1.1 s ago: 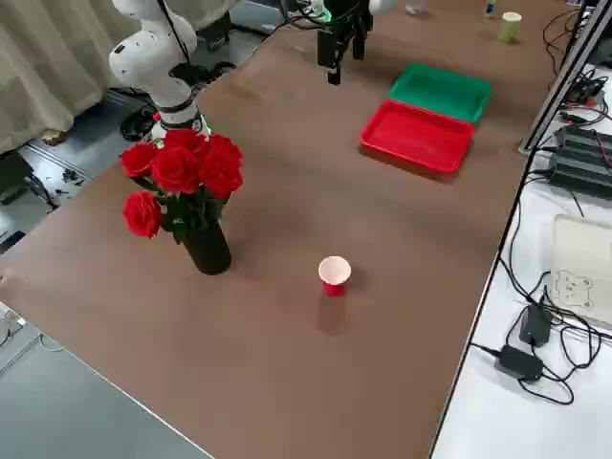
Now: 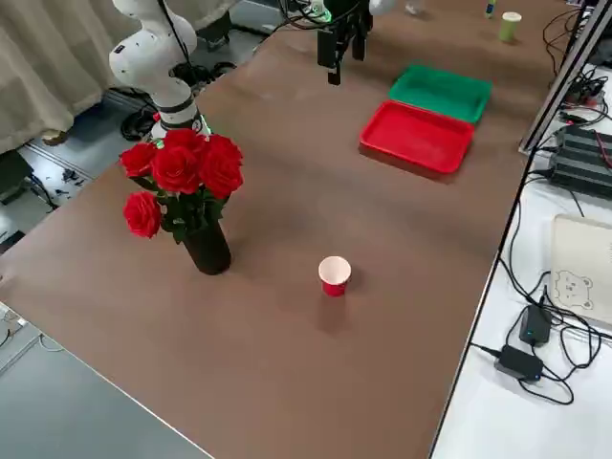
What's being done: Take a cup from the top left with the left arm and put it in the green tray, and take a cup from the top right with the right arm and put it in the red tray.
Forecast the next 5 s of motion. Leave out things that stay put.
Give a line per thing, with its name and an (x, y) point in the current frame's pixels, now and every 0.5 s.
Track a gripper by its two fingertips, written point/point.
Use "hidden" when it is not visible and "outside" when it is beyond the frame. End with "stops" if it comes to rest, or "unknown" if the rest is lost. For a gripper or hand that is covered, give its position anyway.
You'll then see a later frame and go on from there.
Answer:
red paper cup: (335, 276) (335, 276) (335, 276) (335, 276) (335, 276) (335, 276) (337, 265) (340, 246) (348, 221) (376, 173) (403, 126)
green paper cup: (510, 27) (510, 27) (510, 27) hidden hidden (487, 12) (473, 26) (451, 49) (433, 69) (434, 73) (435, 78)
robot's left gripper: outside (519, 3)/outside (519, 20)/(521, 9) (514, 29)/(516, 23) (524, 15)/(524, 14) (512, 7)/(512, 7) (471, 28)/(471, 28) (447, 52)/(447, 52) (440, 71)/(440, 71) (439, 79)/(439, 78) (450, 78)/(445, 69)
robot's right gripper: (335, 84)/(357, 61) (324, 136)/(349, 113) (330, 206)/(354, 183) (337, 253)/(356, 230) (341, 262)/(359, 239) (339, 266)/(355, 244) (343, 261)/(349, 253) (343, 258)/(344, 257) (358, 199)/(358, 198) (396, 113)/(397, 113) (427, 75)/(428, 75)

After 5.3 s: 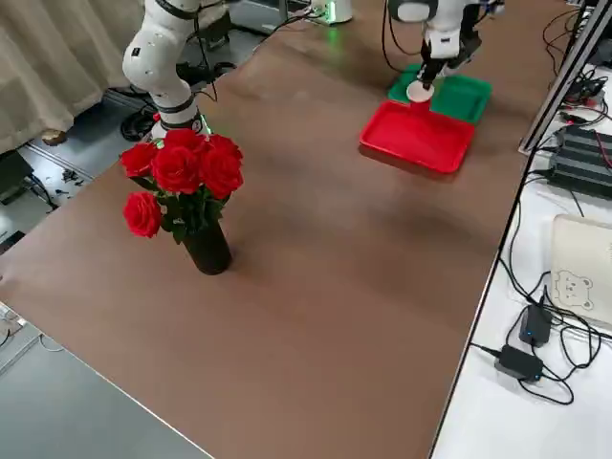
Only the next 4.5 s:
red paper cup: (420, 98) (416, 112) (412, 126) stops
robot's left gripper: (468, 62)/(458, 53) (500, 20)/(489, 11) outside outside outside outside stops
robot's right gripper: (426, 89)/(427, 89) (422, 107)/(422, 107) (419, 117)/(420, 116) (417, 120)/(425, 112) (420, 108)/(431, 96) (426, 90)/(441, 78) (423, 105)/(444, 94) (386, 135)/(408, 119) (347, 118)/(368, 100) (342, 81)/(365, 60)

